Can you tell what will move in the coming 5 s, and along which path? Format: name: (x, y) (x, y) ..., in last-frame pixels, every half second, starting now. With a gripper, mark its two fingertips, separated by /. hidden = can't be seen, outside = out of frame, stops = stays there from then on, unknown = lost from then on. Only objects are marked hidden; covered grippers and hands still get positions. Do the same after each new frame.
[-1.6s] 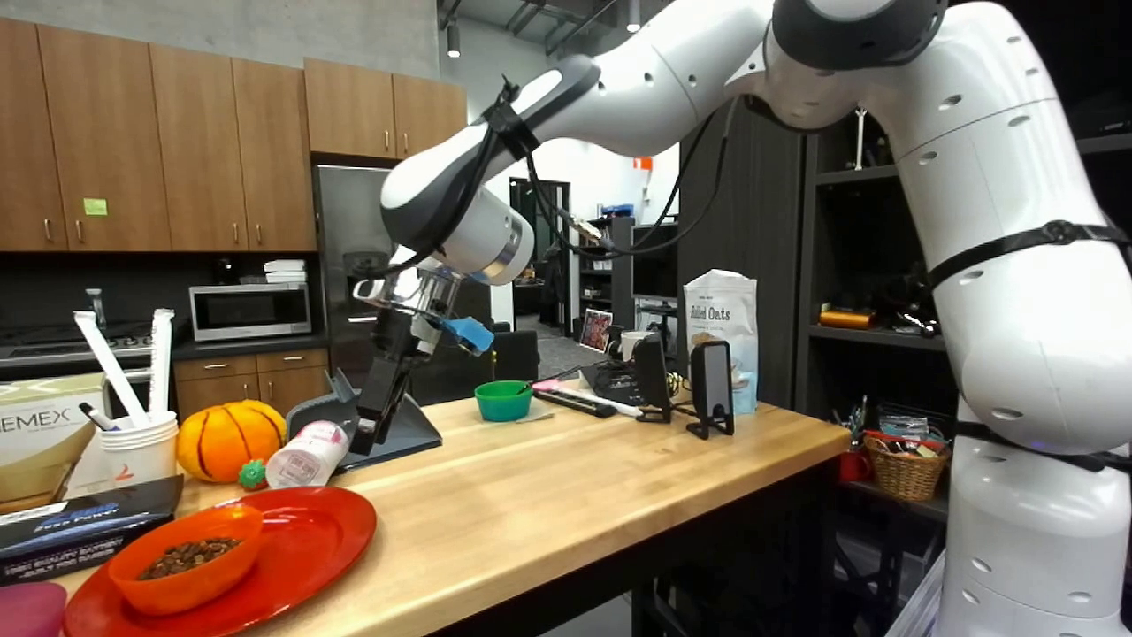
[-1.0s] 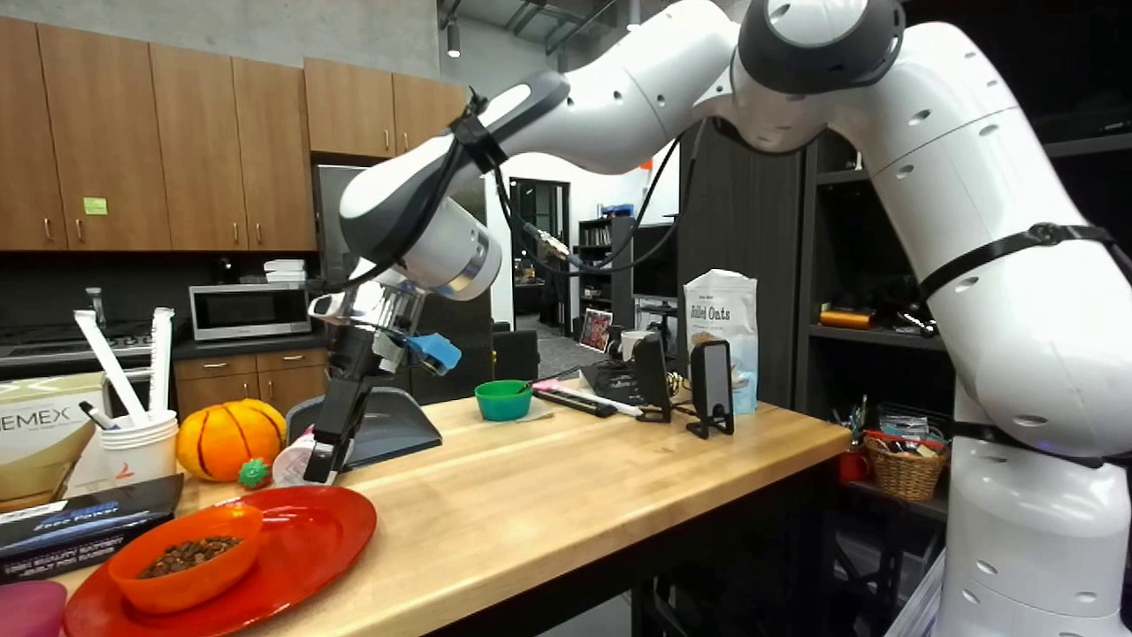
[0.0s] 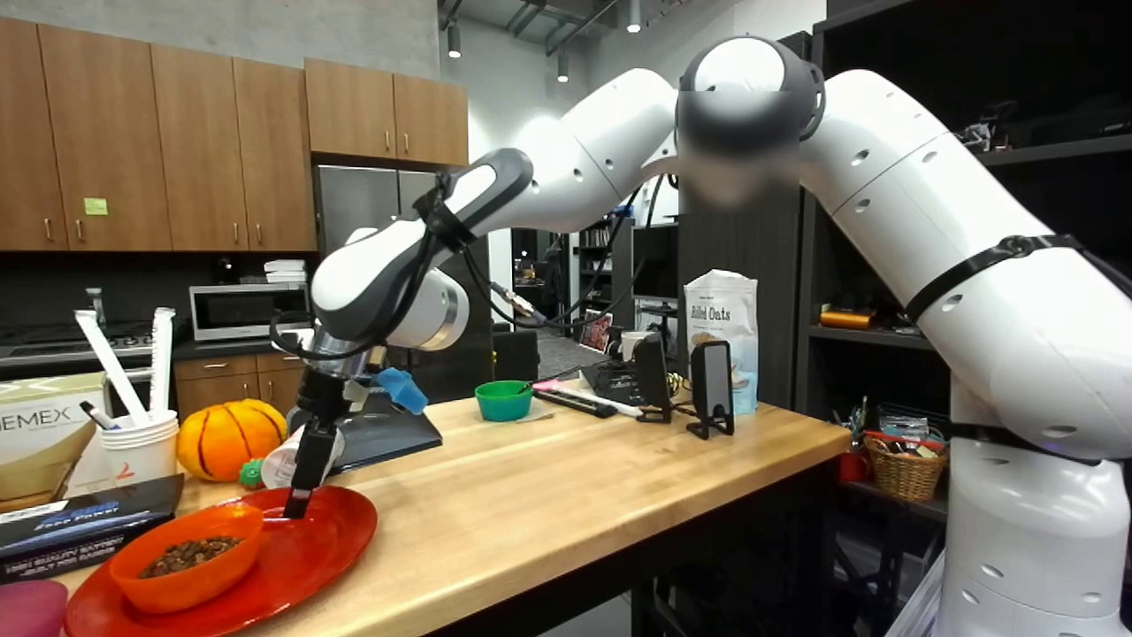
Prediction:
white paper cup with colorful print: (302, 457) (313, 444) (324, 431) (334, 423) stops
red plate: (223, 563) (241, 551) (260, 539) (272, 531) stops
orange bowl of coffee beans: (187, 559) (207, 547) (227, 535) (241, 527) stops
gripper: (300, 487)/(295, 516) (309, 464)/(297, 501) (342, 434)/(322, 470) (365, 414)/(342, 447) (385, 399)/(360, 431) (393, 379)/(363, 411) (397, 375)/(365, 407) (361, 383)/(334, 419) (322, 432)/(299, 470) (361, 424)/(351, 453) (352, 439)/(348, 466)

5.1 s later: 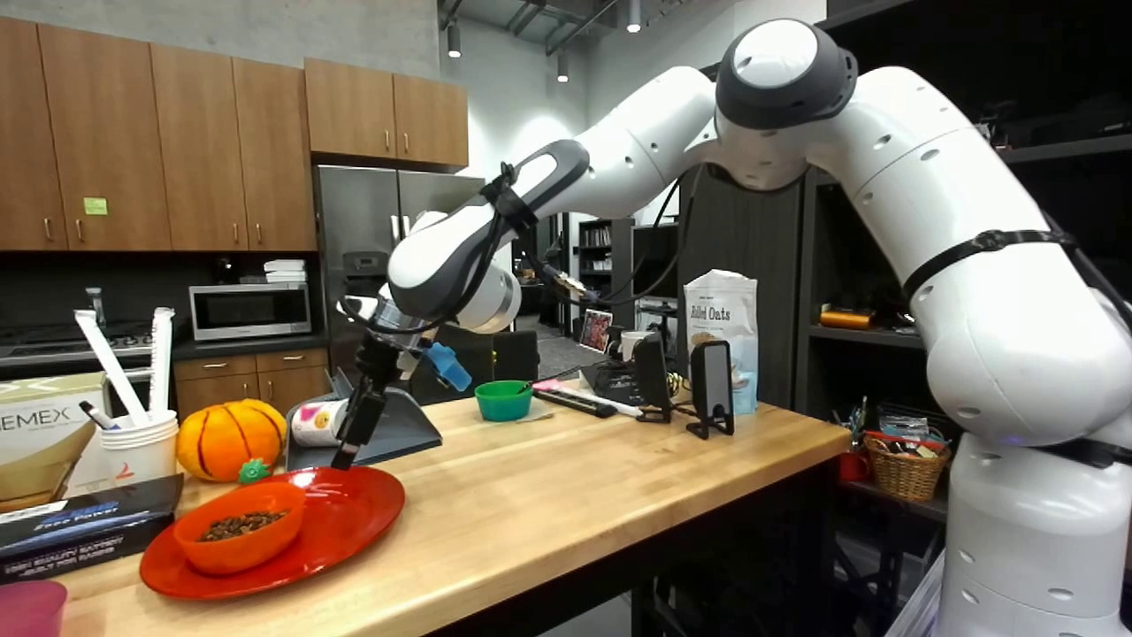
gripper: (344, 441)/(341, 468) (340, 426)/(339, 459) (353, 424)/(350, 462) (355, 388)/(339, 426) (354, 359)/(332, 398) (359, 371)/(339, 414) (369, 359)/(347, 402) (376, 353)/(354, 395) stops

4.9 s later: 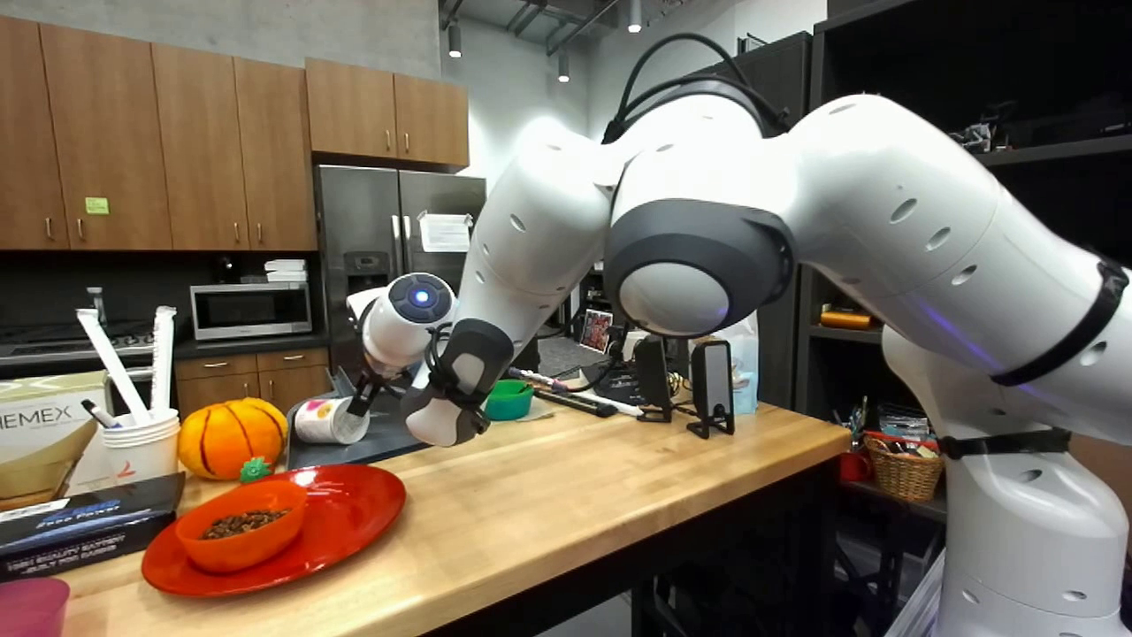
gripper: (378, 358)/(357, 402) (393, 334)/(374, 377) (399, 328)/(380, 372) (386, 367)/(374, 416) (408, 330)/(397, 379) (421, 298)/(408, 348) (413, 273)/(396, 321) (396, 275)/(375, 316) (401, 313)/(383, 348) (403, 286)/(382, 321) (402, 297)/(382, 333)

